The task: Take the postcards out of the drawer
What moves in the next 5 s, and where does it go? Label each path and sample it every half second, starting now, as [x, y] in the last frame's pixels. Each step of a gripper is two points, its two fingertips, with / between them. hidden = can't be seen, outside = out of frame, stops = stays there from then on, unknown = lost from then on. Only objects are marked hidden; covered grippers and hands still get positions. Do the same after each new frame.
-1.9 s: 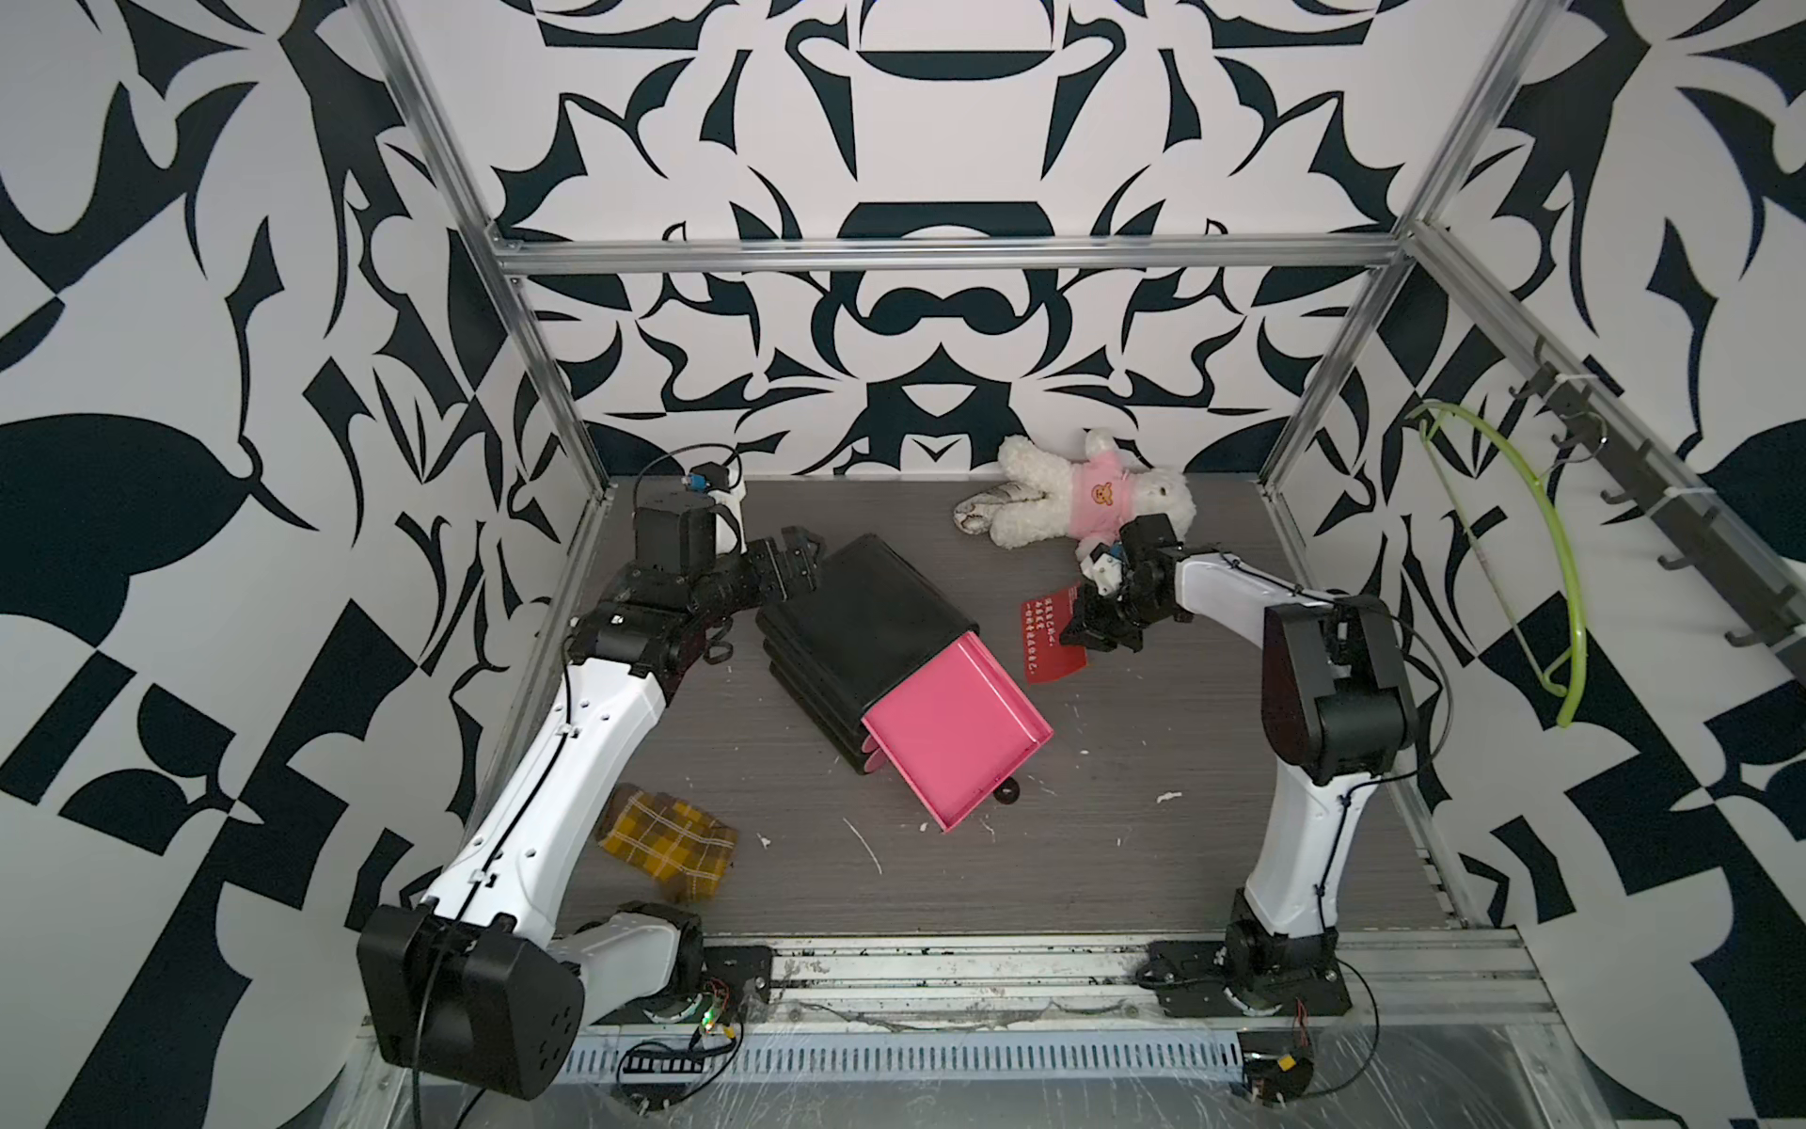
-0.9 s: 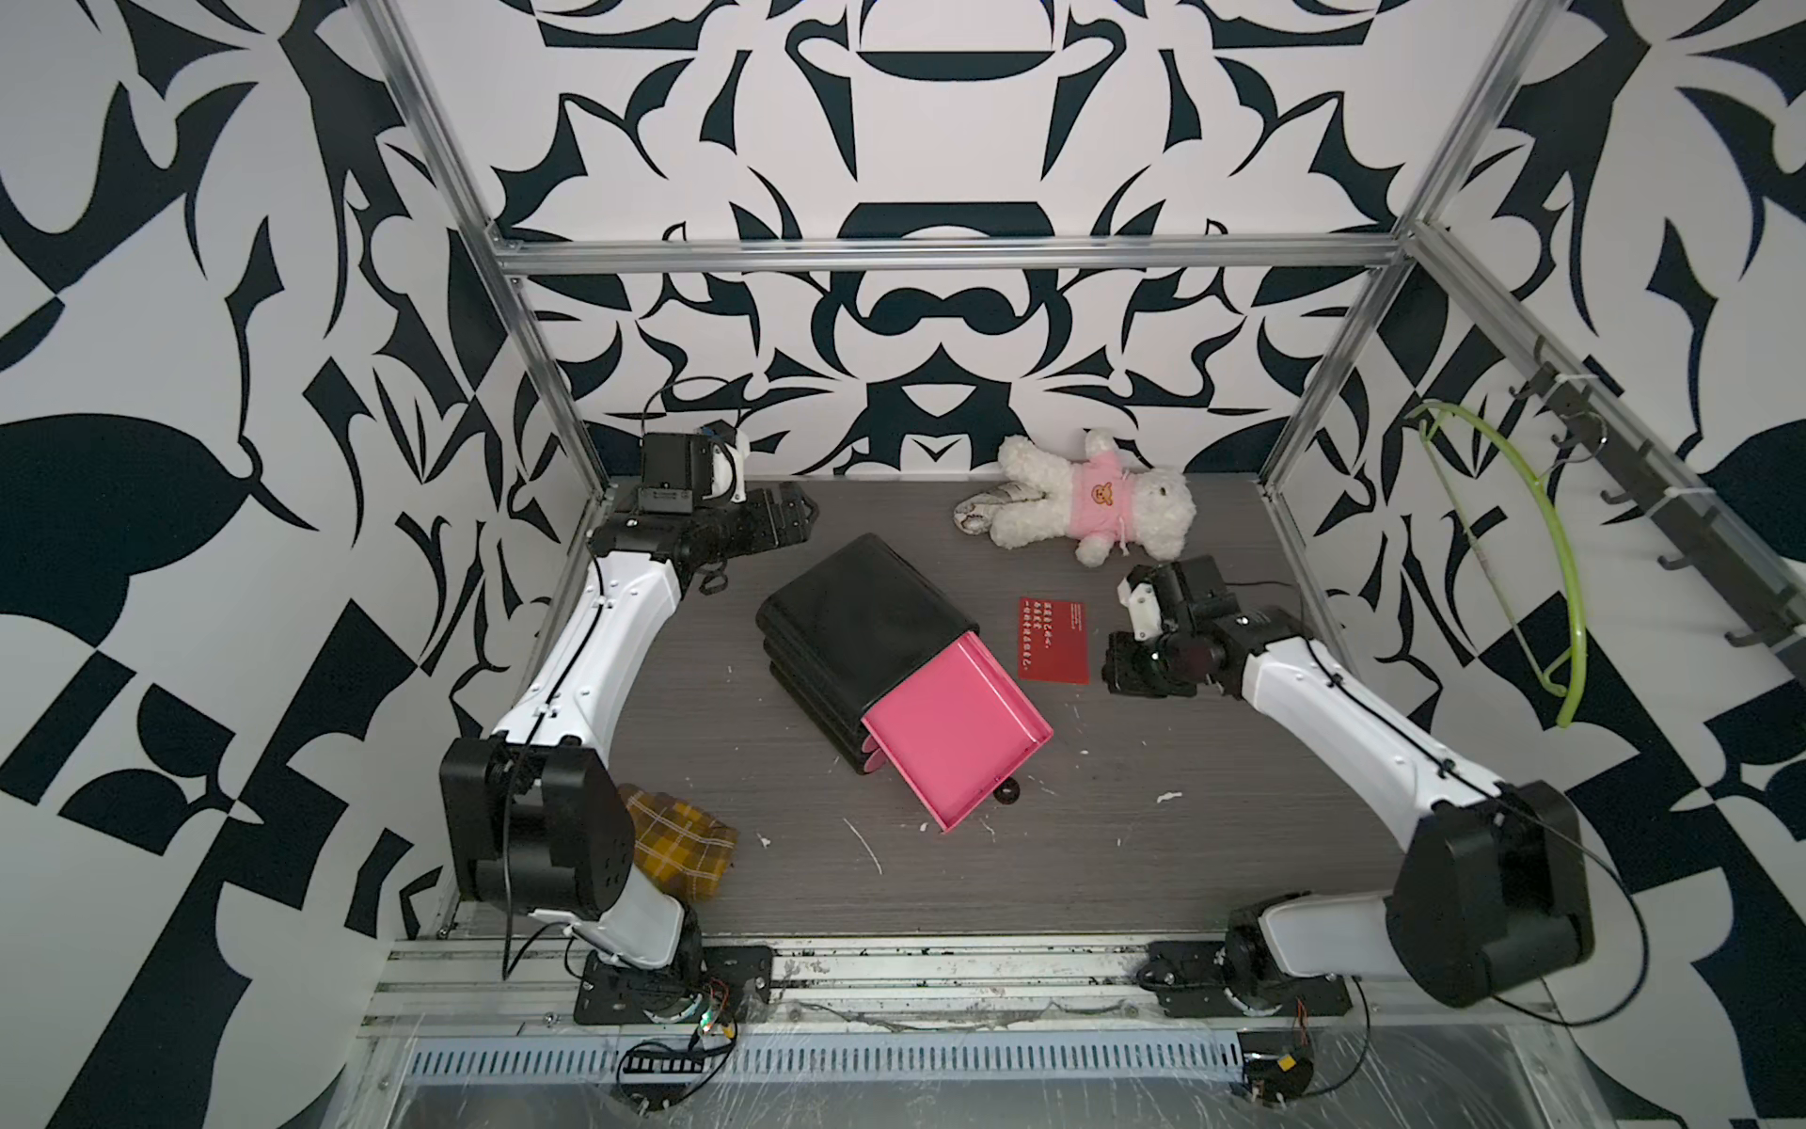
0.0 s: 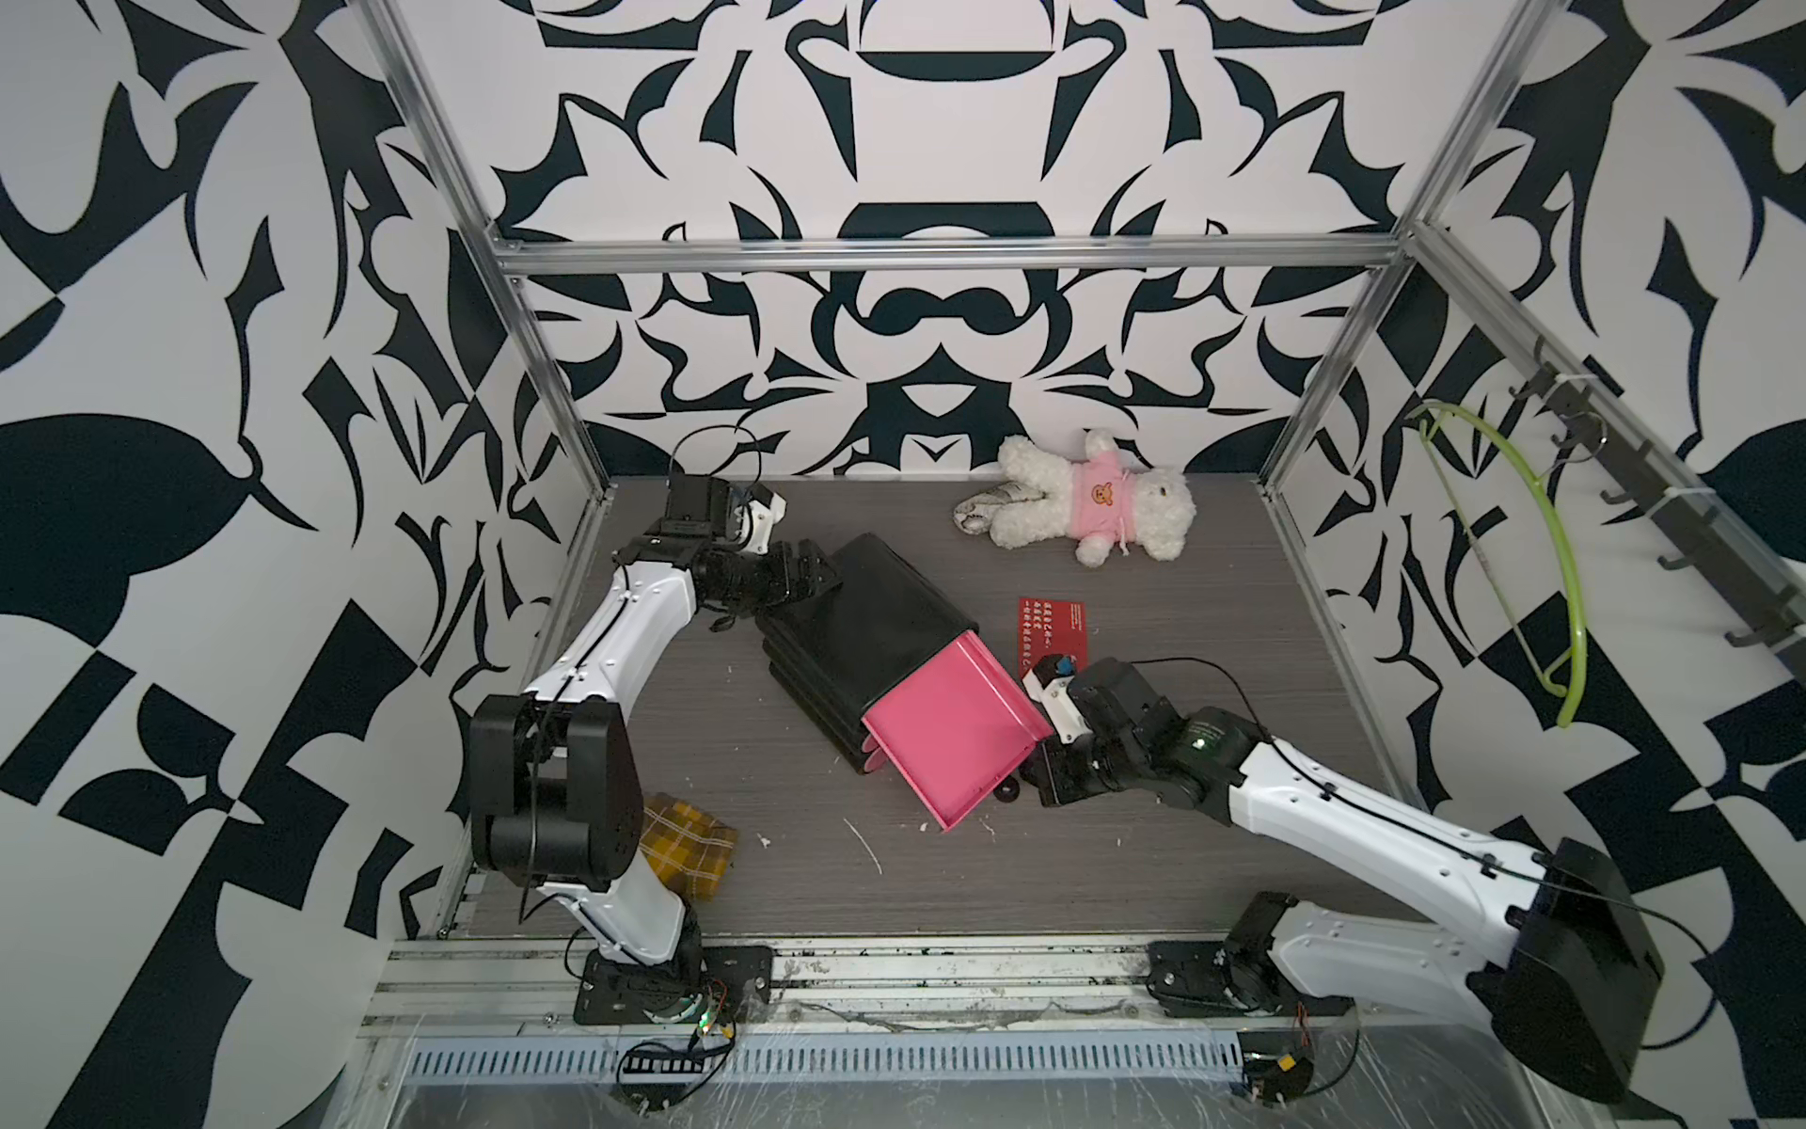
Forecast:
pink drawer with black knob: [957, 728] [957, 728] [962, 723] [962, 723] [960, 723] [941, 700] [923, 677] [906, 655] [889, 634] stops
right gripper: [1021, 768]/[1038, 802] [1016, 771]/[1036, 804] [1017, 764]/[1042, 800] [1009, 777]/[1029, 804] [998, 786]/[1014, 807] [992, 751]/[1003, 771] [975, 731]/[987, 752] [955, 717]/[968, 738] [935, 703]/[949, 725] [929, 700]/[941, 723] [924, 702]/[935, 720]

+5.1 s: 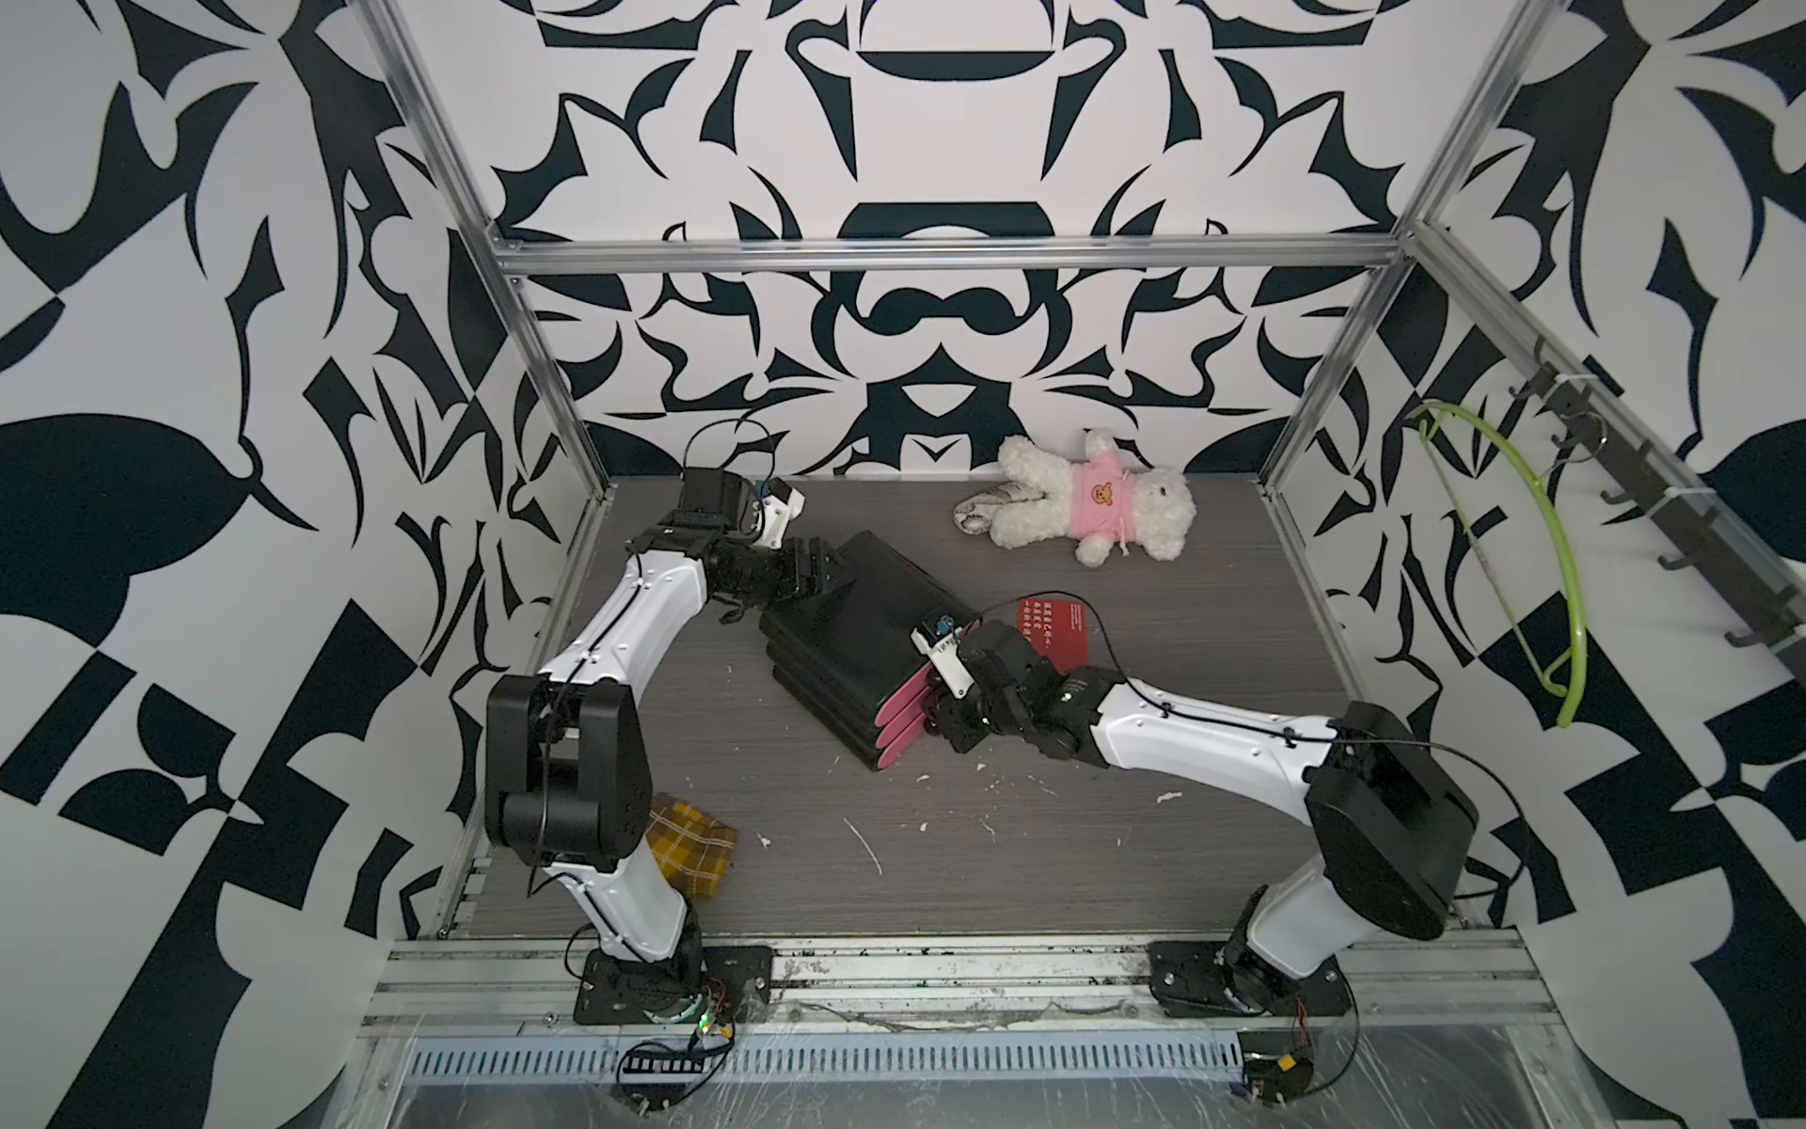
pink drawer with black knob: [883, 652] [889, 660] [914, 684] [939, 708] [957, 728] stops
right gripper: [923, 703]/[934, 720] [926, 708]/[937, 723] [958, 730]/[969, 744] [991, 752]/[1002, 766] [1021, 751]/[1038, 779] [992, 703]/[1011, 733] [963, 694]/[980, 722] [962, 703]/[980, 732] [962, 717]/[981, 748] [953, 726]/[973, 756] [944, 728]/[964, 756]

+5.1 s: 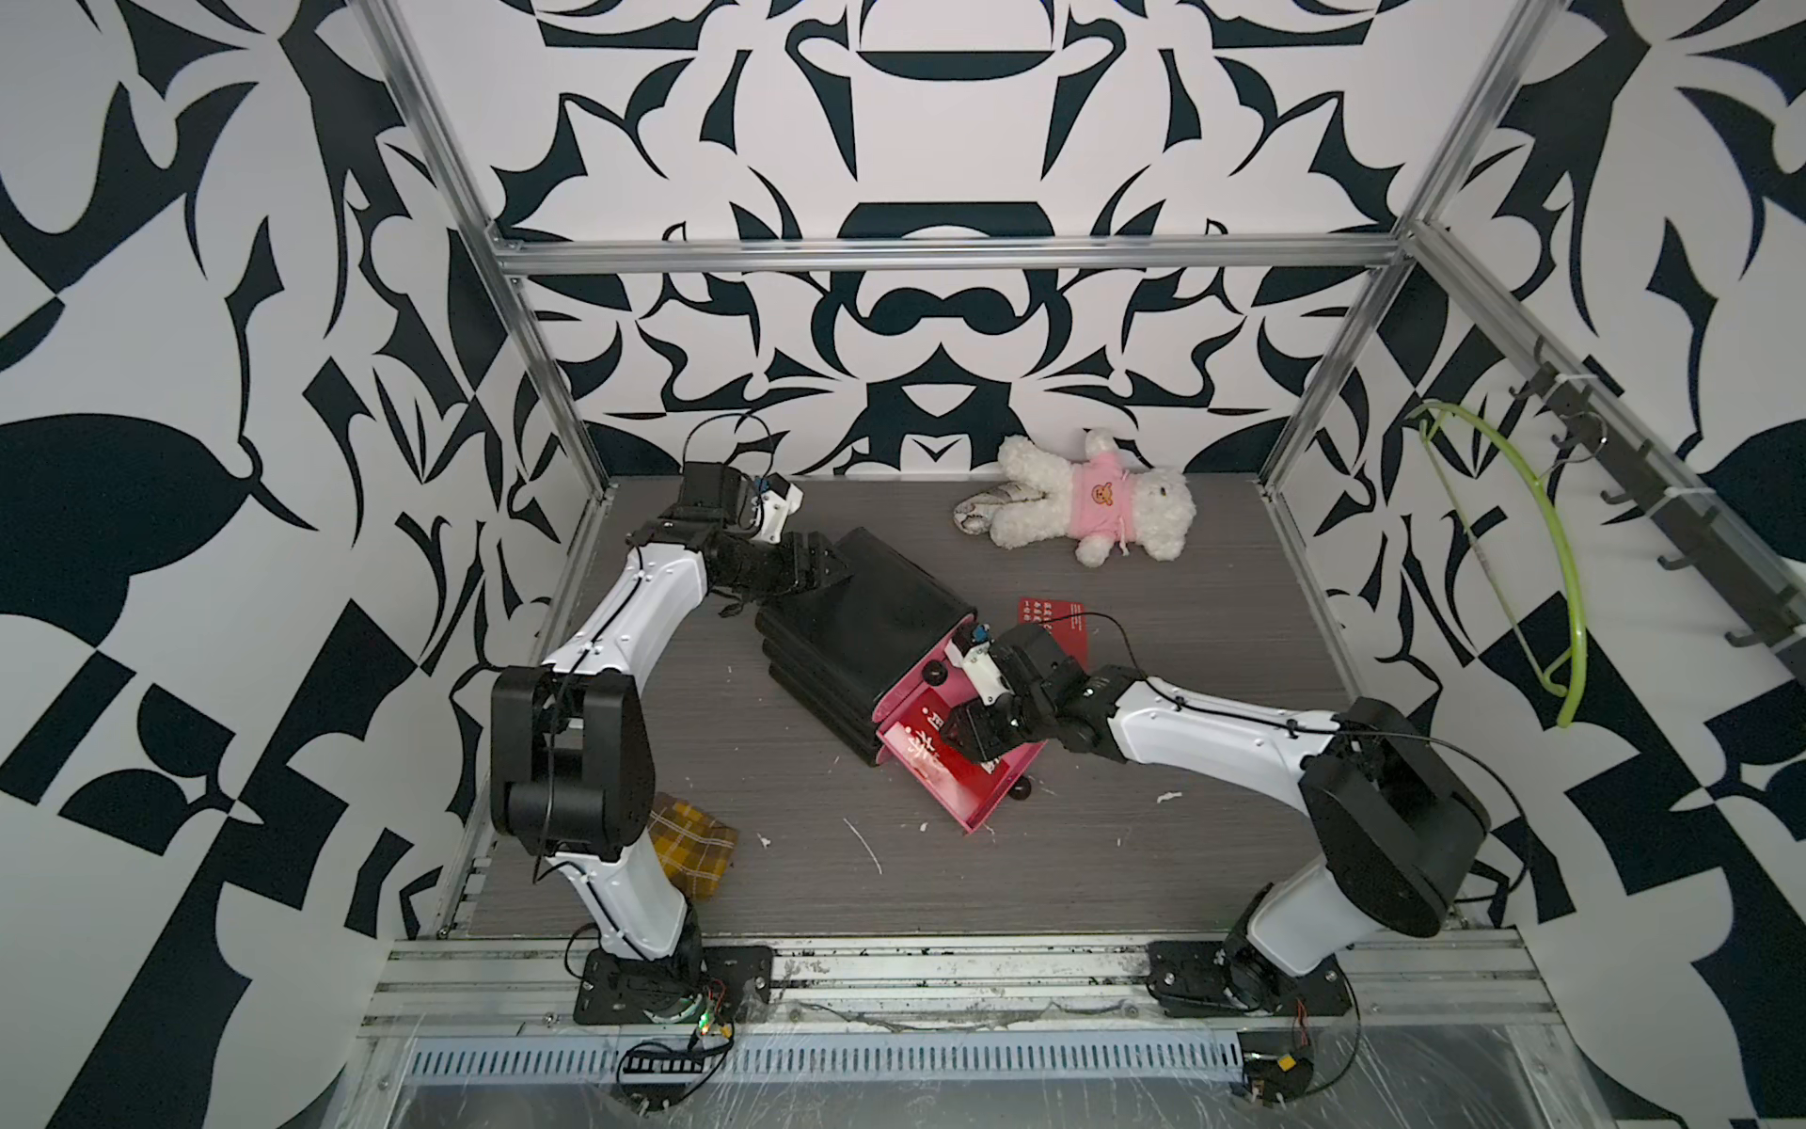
red postcard with large white characters: [954, 751] [951, 752] [948, 754] [945, 754] [942, 754] [938, 753] [935, 752] [931, 751] [914, 759] [900, 771] [886, 771]
black drawer cabinet: [866, 641] [866, 641] [866, 641] [863, 639] [860, 636] [857, 635] [855, 635] [852, 635] [838, 635] [827, 641] [799, 655]
pink drawer with black knob: [880, 624] [880, 624] [880, 624] [877, 622] [874, 619] [871, 618] [867, 618] [863, 618] [849, 621] [838, 627] [810, 638]
pink drawer with black knob: [962, 737] [962, 737] [962, 737] [959, 736] [956, 735] [952, 734] [949, 734] [945, 734] [928, 742] [914, 751] [898, 748]
left gripper: [844, 559]/[830, 587] [844, 559]/[830, 587] [844, 559]/[830, 587] [843, 558]/[829, 586] [842, 557]/[827, 585] [840, 556]/[826, 584] [839, 554]/[825, 583] [838, 553]/[824, 581] [832, 548]/[821, 576] [832, 545]/[821, 573] [811, 540]/[805, 578]
right gripper: [943, 728]/[962, 756] [941, 731]/[962, 761] [940, 734]/[962, 765] [930, 735]/[953, 764] [920, 736]/[943, 763] [913, 737]/[936, 763] [911, 738]/[932, 764] [909, 739]/[928, 765] [892, 748]/[914, 773] [878, 756]/[897, 782] [868, 763]/[888, 789]

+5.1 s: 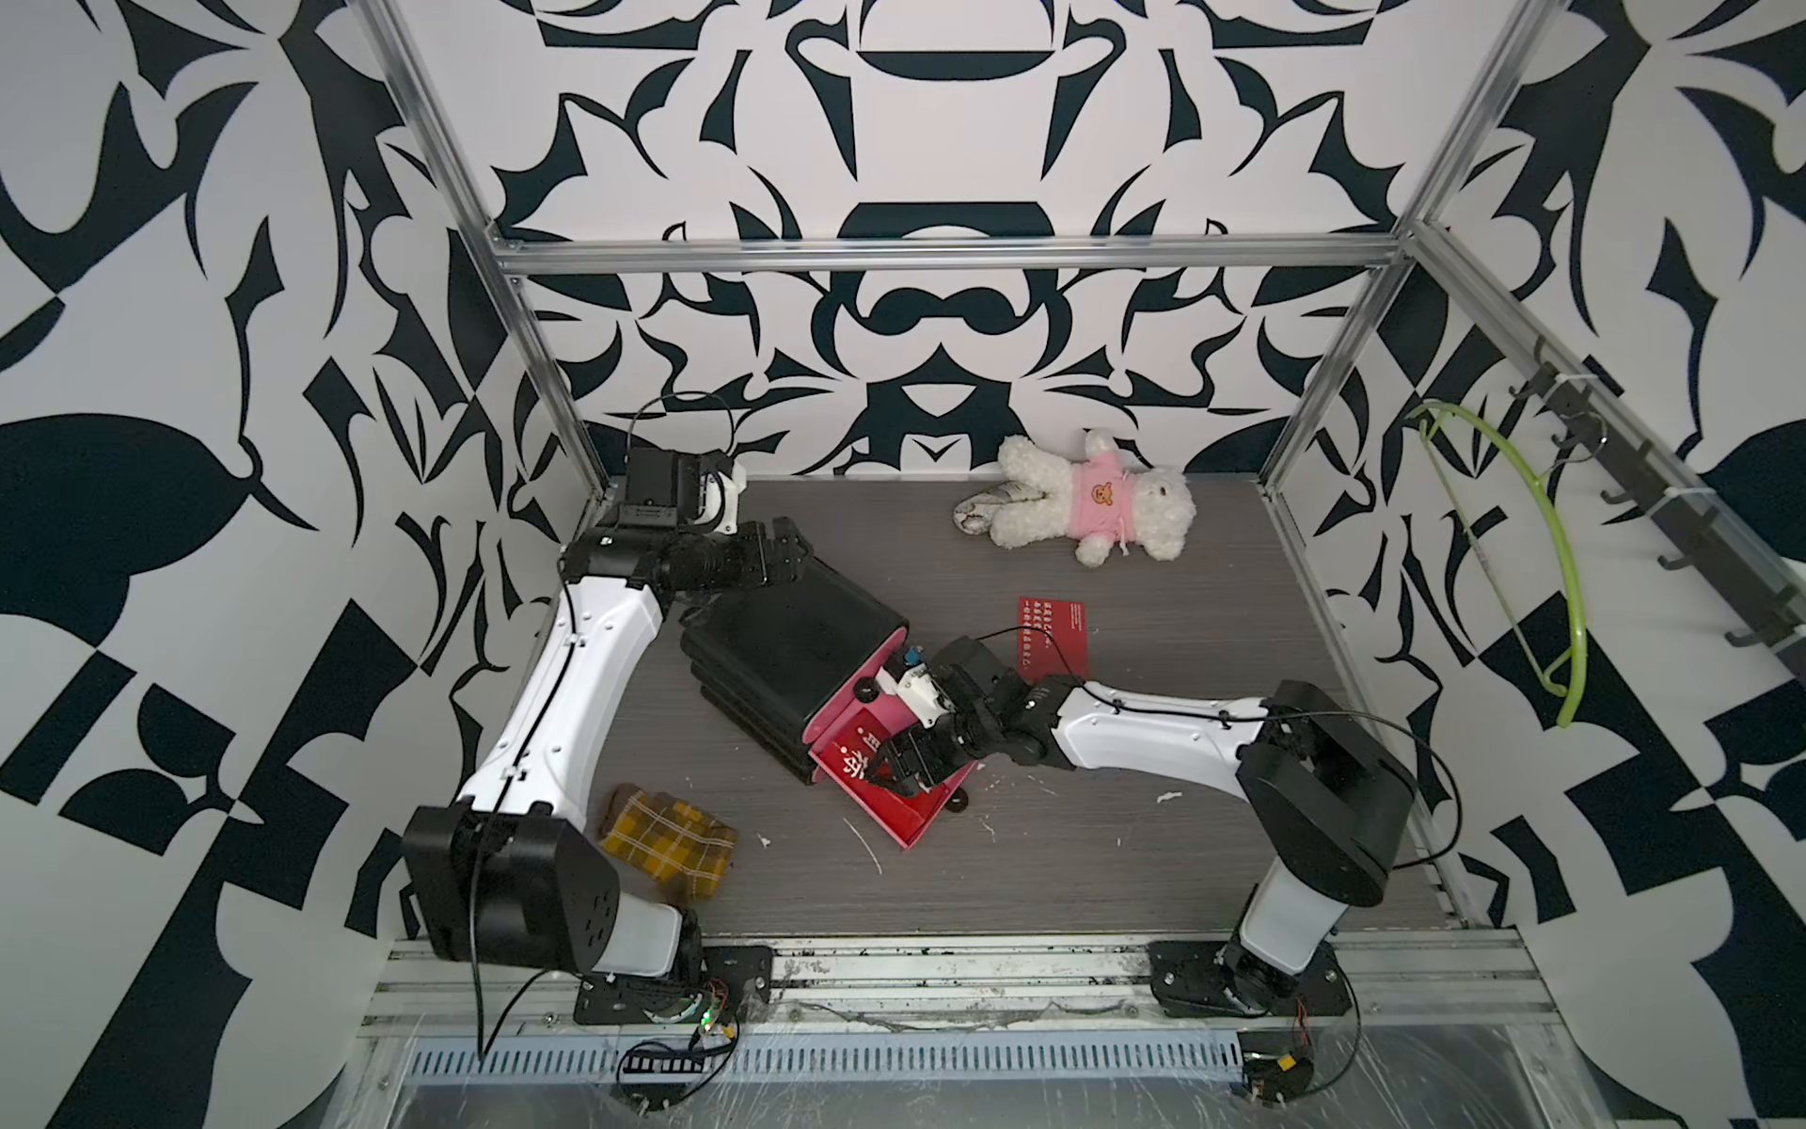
left gripper: [807, 539]/[801, 579] [787, 548]/[785, 584] [781, 580]/[768, 621] [775, 612]/[752, 657] [771, 637]/[740, 685] [772, 632]/[744, 680] stops
right gripper: [866, 765]/[886, 790] [863, 765]/[883, 790] [861, 765]/[882, 791] [859, 765]/[881, 792] [858, 765]/[880, 793] [856, 765]/[880, 795] [855, 765]/[880, 796] [856, 763]/[879, 794] [830, 763]/[856, 791] [816, 768]/[848, 793] [836, 759]/[863, 789]

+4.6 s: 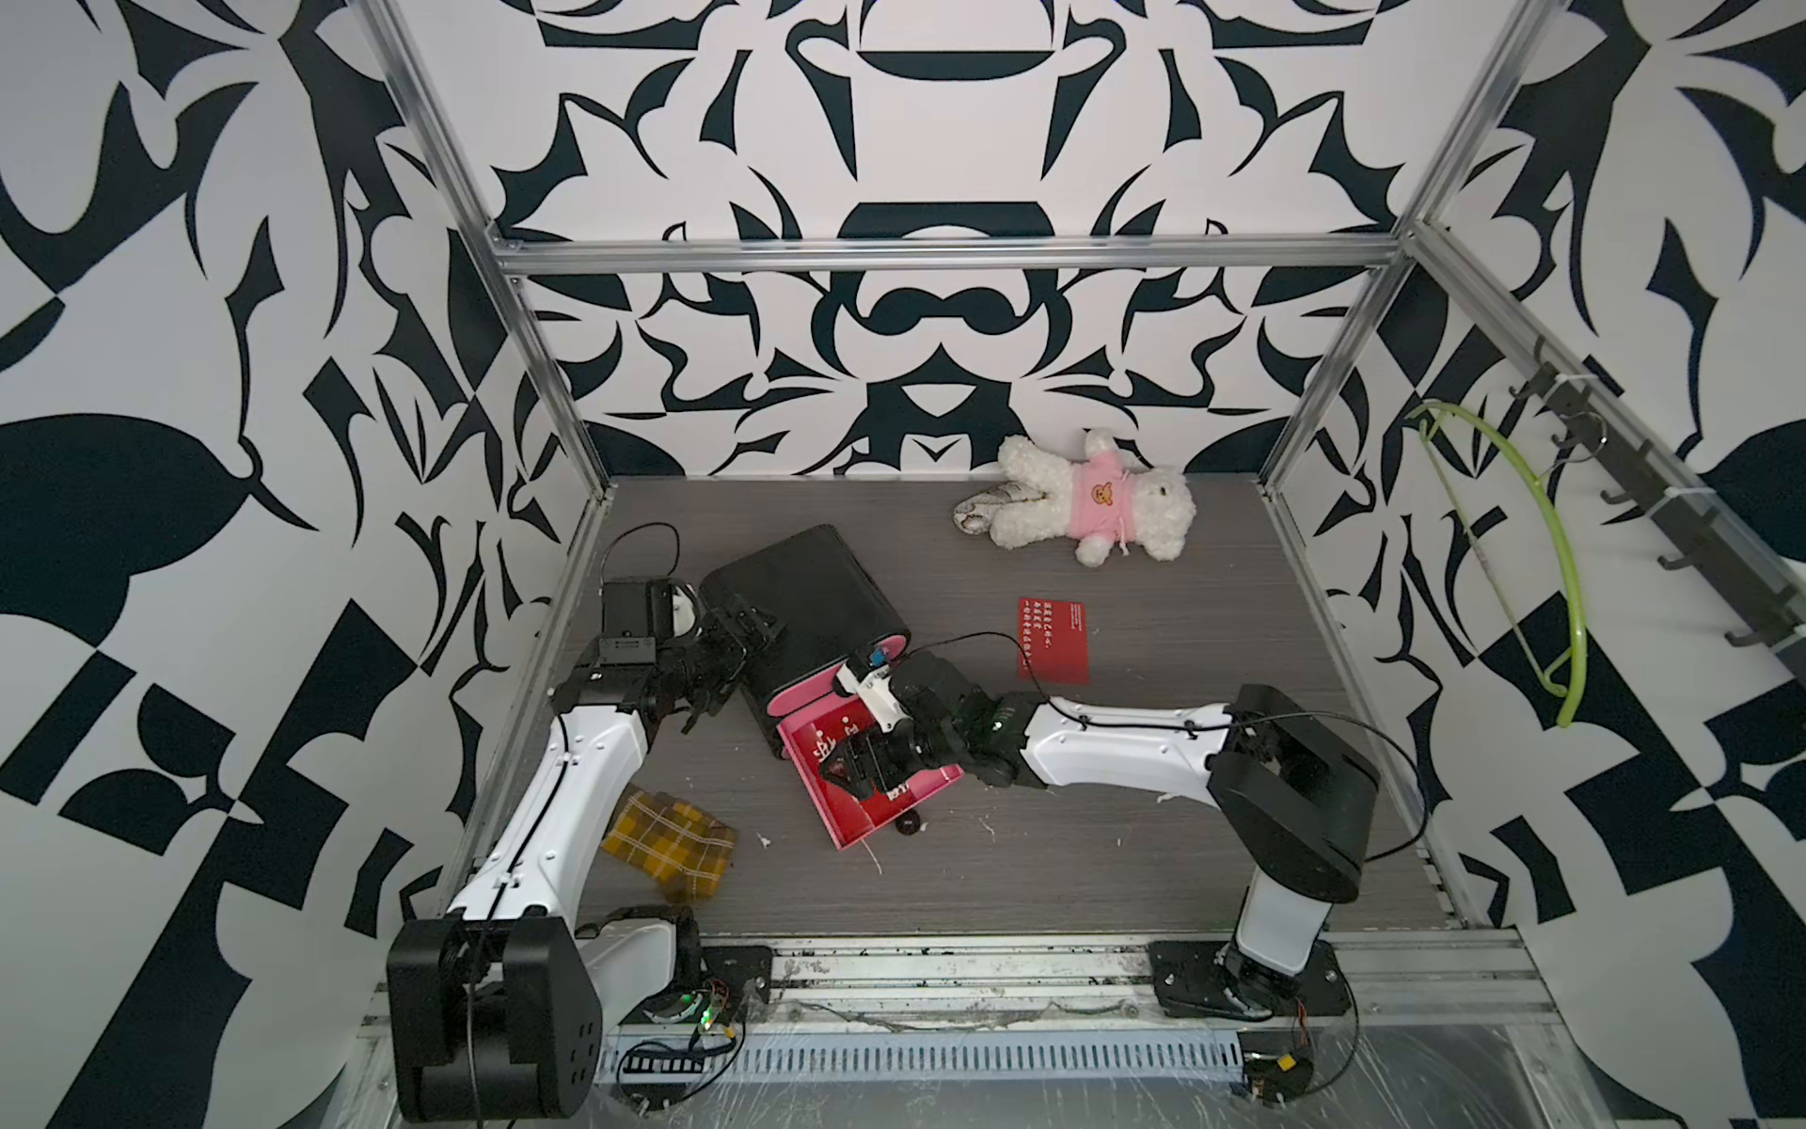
red postcard with large white characters: [855, 768] [858, 768] [855, 765] [852, 766] [849, 767] [847, 768] [815, 778] [812, 780] [816, 776] [821, 773] [831, 762]
left gripper: [776, 627]/[748, 675] [776, 624]/[751, 672] [779, 621]/[751, 669] [780, 620]/[752, 668] [781, 619]/[753, 667] [782, 618]/[753, 666] [783, 617]/[755, 665] [780, 624]/[760, 667] [776, 720]/[773, 745] [796, 754]/[790, 773] [796, 744]/[790, 757]

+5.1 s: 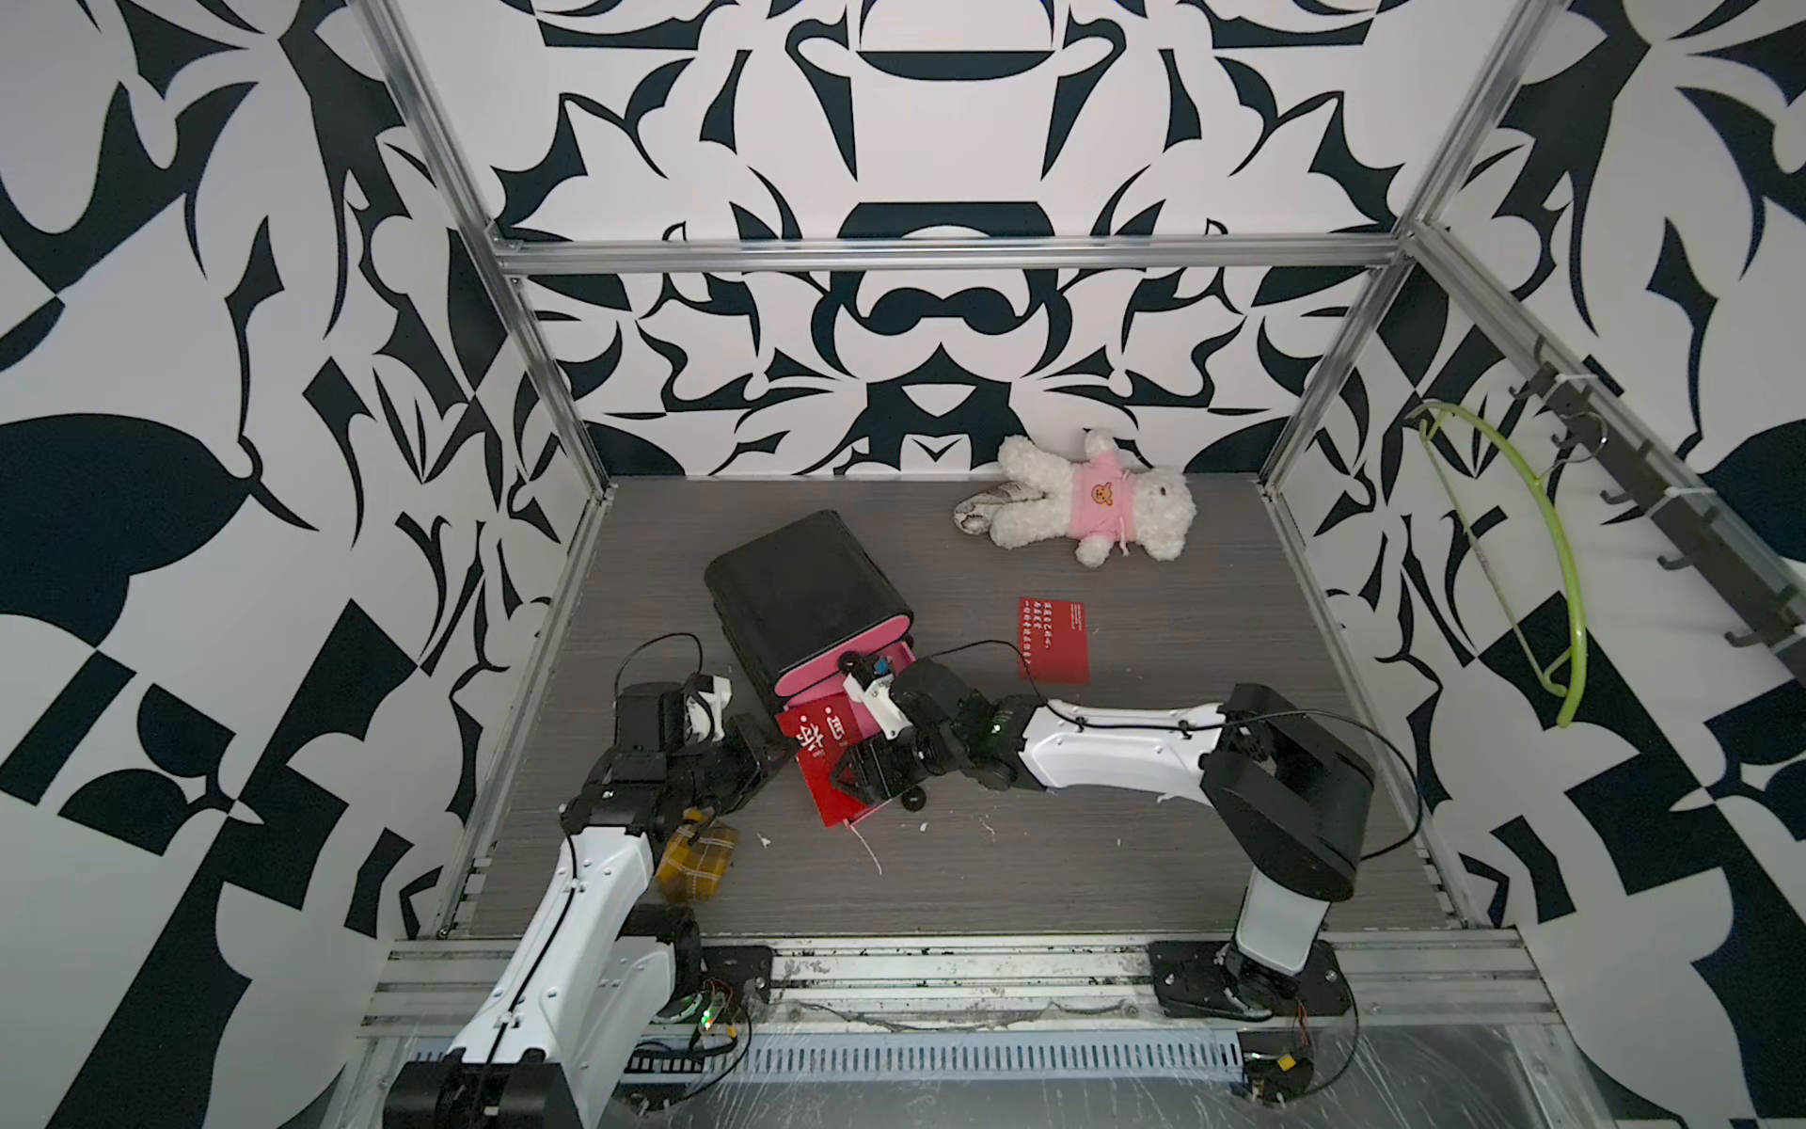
red postcard with large white characters: [832, 759] [871, 750] [934, 728] [976, 648] [1002, 618] [985, 615] [1058, 621] [1116, 624] [1134, 646] stops
left gripper: [796, 742]/[790, 754] [844, 724]/[840, 733] [920, 697]/[917, 706] [956, 610]/[955, 619] [976, 576]/[976, 584] [968, 573]/[965, 587] [927, 566]/[923, 594] [902, 566]/[896, 604] [902, 567]/[895, 607] [860, 527]/[854, 568] [819, 511]/[814, 548]
right gripper: [830, 773]/[858, 802] [876, 713]/[904, 744] [940, 669]/[968, 703] [986, 627]/[1022, 660] [999, 598]/[1041, 632] [1010, 593]/[1024, 607] [1077, 595]/[1087, 607] [1124, 594]/[1132, 605] [1145, 618]/[1155, 629] [1153, 599]/[1176, 608] [1069, 670]/[1085, 692]

